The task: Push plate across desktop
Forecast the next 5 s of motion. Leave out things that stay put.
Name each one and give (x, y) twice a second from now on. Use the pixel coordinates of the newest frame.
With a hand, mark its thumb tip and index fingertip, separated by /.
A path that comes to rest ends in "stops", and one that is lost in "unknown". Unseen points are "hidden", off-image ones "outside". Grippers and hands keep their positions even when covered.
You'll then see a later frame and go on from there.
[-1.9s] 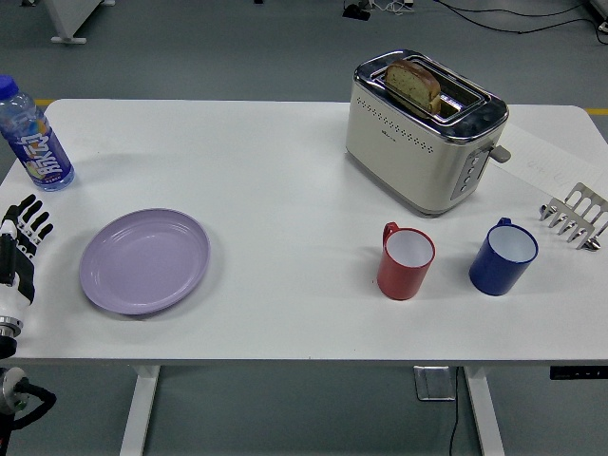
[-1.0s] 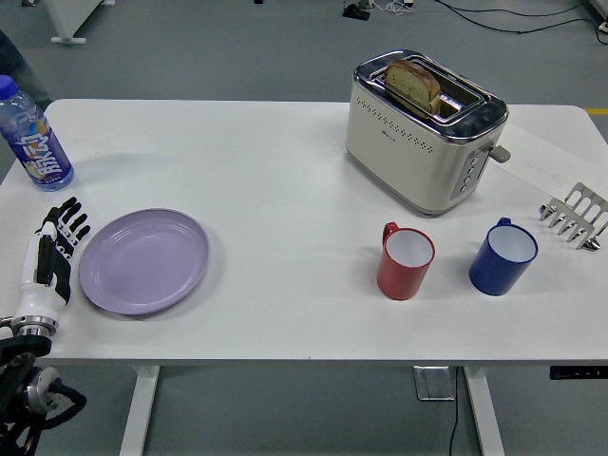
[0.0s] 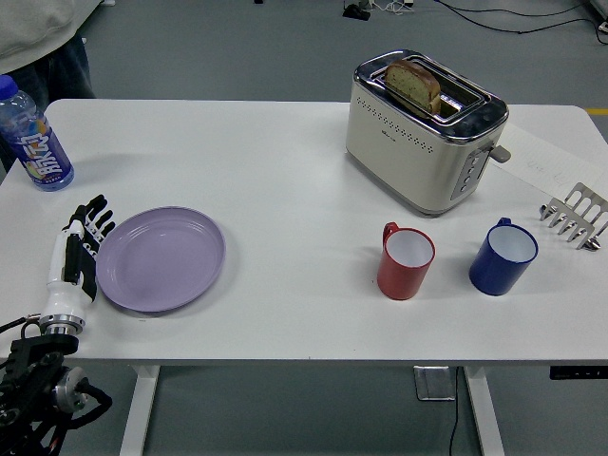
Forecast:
purple plate: (161, 259) (172, 257) (177, 257) (181, 256) (187, 256) (205, 256) (229, 257) (240, 259) (253, 264) (267, 270) (279, 275)
black and white robot hand: (82, 207)/(102, 197) (91, 206)/(110, 195) (98, 210)/(117, 199) (104, 206)/(123, 196) (112, 206)/(131, 196) (134, 208)/(155, 198) (163, 211)/(183, 202) (176, 214)/(198, 206) (191, 217)/(213, 210) (207, 220)/(229, 213) (220, 222)/(242, 216)

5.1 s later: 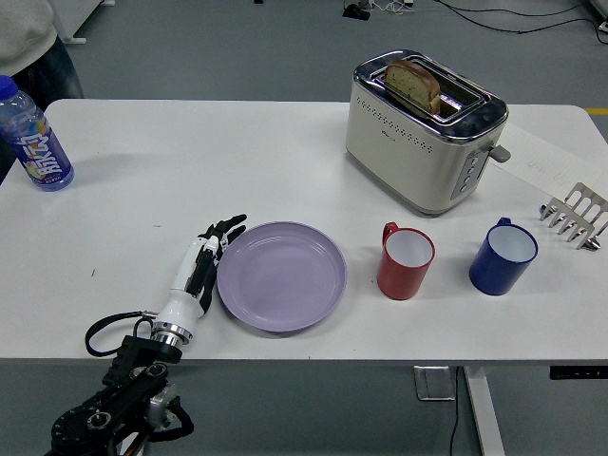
purple plate: (281, 276) (289, 281) (294, 283) stops
black and white robot hand: (222, 222)/(245, 217) (231, 225)/(254, 219) (228, 220)/(251, 214) (146, 191)/(168, 183) (42, 180)/(67, 172) (0, 186)/(4, 179) stops

